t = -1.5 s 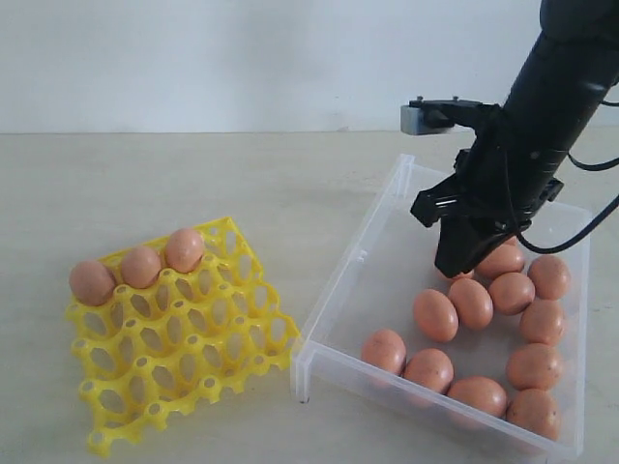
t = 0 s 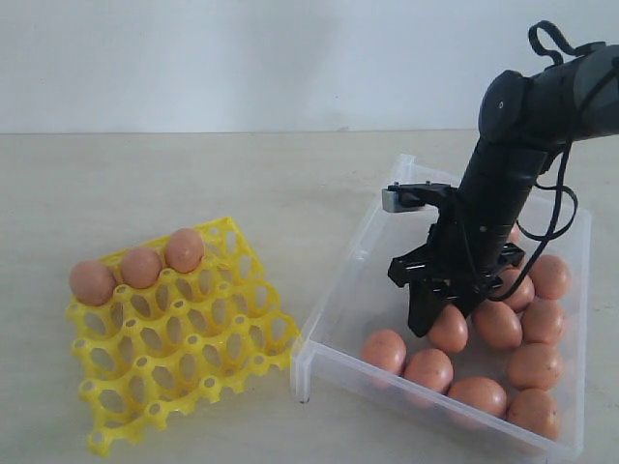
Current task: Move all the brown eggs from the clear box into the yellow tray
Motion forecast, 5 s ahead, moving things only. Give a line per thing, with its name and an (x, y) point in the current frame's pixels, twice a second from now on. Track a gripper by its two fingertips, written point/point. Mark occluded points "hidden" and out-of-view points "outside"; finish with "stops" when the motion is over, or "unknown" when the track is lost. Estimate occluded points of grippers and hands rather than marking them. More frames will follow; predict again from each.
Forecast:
brown egg: (447, 328) (429, 302) (411, 276) (379, 221) (326, 120) (274, 20) hidden (189, 173) (215, 209) (225, 222) (228, 229)
robot's right gripper: (415, 330)/(444, 323) (401, 284)/(430, 278) (381, 235)/(412, 235) (351, 214)/(386, 206) (358, 8)/(404, 5) outside outside (163, 149)/(191, 149) (194, 196)/(221, 185) (202, 222)/(227, 208) (207, 233)/(231, 219)

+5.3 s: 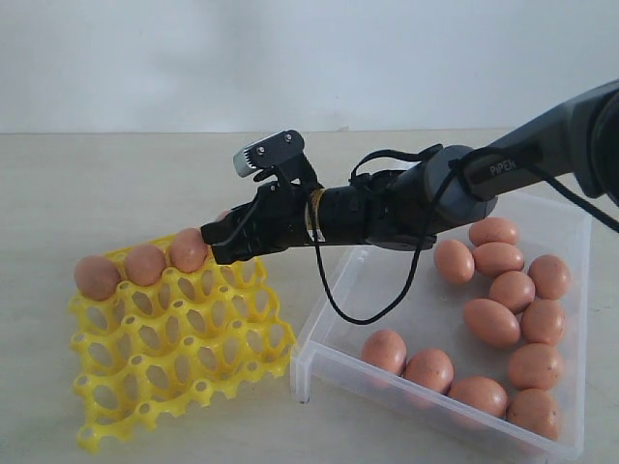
brown egg: (491, 322) (491, 322) (491, 322) (491, 322) (491, 322) (491, 322) (491, 322) (491, 322) (492, 323) (495, 325) (470, 328)
robot's right gripper: (207, 233)/(231, 219) (206, 234)/(232, 218) (190, 188)/(220, 179) (180, 155)/(212, 136) (274, 10)/(275, 10) outside (510, 239)/(510, 239) (489, 292)/(513, 271) (473, 316)/(490, 292) (472, 343)/(487, 320) (437, 340)/(457, 323)

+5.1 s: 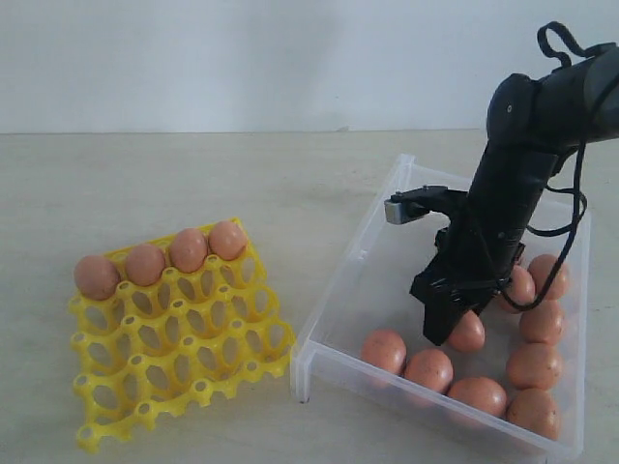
brown egg: (464, 329) (391, 213) (188, 224) hidden hidden hidden hidden hidden hidden hidden hidden
robot's right gripper: (432, 338)/(455, 324) (358, 204)/(393, 198) (149, 243)/(200, 217) (37, 123)/(75, 57) outside outside/(14, 212) outside/(6, 235) (46, 303)/(78, 273) (52, 316)/(83, 286) (52, 316)/(83, 286) (42, 326)/(89, 280)

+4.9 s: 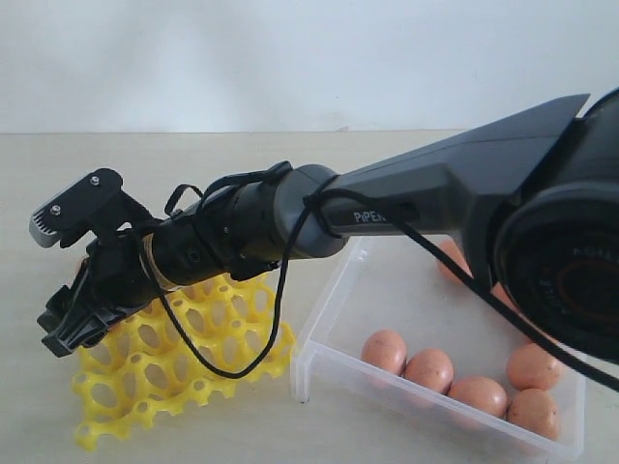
brown egg: (457, 261) hidden hidden hidden hidden (456, 264) (453, 274) (450, 276) (427, 254) hidden (184, 184)
robot's right gripper: (42, 326)/(88, 280) (3, 270)/(64, 233) (11, 234)/(12, 233) (386, 199)/(386, 199) (456, 263)/(493, 242) (415, 253)/(455, 232) (411, 282)/(448, 260) (418, 281)/(445, 266) (393, 241)/(427, 238) (268, 198)/(305, 187) (162, 118)/(206, 122)

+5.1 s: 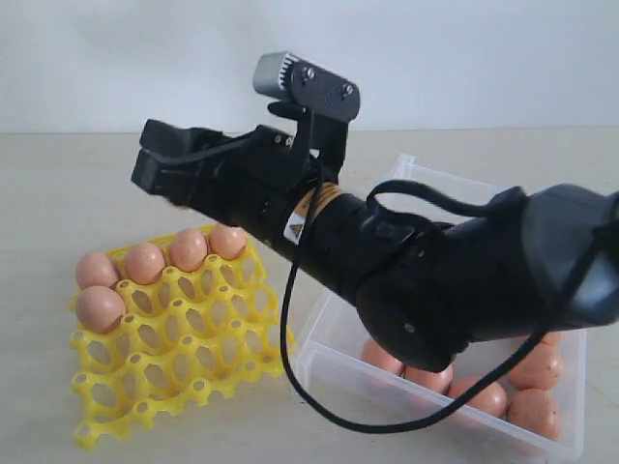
brown egg: (184, 184) (41, 213) hidden hidden (153, 293) stops
robot's right gripper: (145, 137)/(188, 143) outside/(36, 167) (28, 179)/(73, 164) (97, 268)/(132, 250) (89, 267)/(128, 246) (88, 265)/(127, 244) (58, 192)/(104, 173) (339, 192)/(343, 186) (503, 221)/(537, 185) (473, 269)/(513, 251) (466, 257)/(514, 257)

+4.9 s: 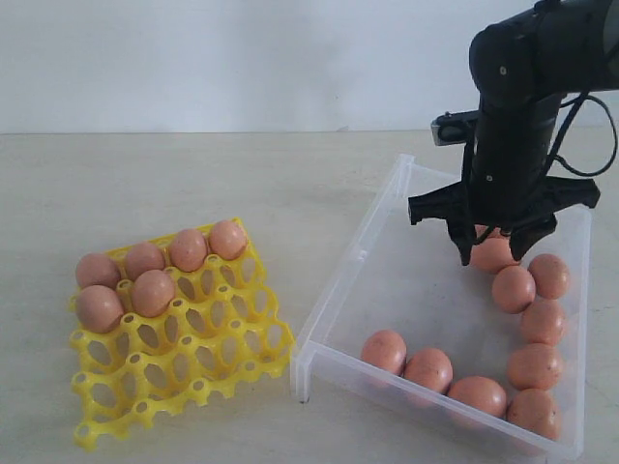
brown egg: (514, 289) (514, 289) (509, 288) (497, 291) (493, 288) (367, 193) hidden hidden hidden hidden hidden
brown egg: (495, 255) (495, 255) (495, 254) (496, 255) (497, 256) (500, 261) (505, 269) stops
robot's right gripper: (465, 256)/(511, 251) (471, 252)/(520, 258) (489, 255)/(538, 261) (471, 293)/(516, 300) (468, 287)/(507, 284) (341, 184)/(377, 179) outside outside (58, 89)/(72, 24) (252, 94)/(271, 45) (76, 93)/(127, 84)

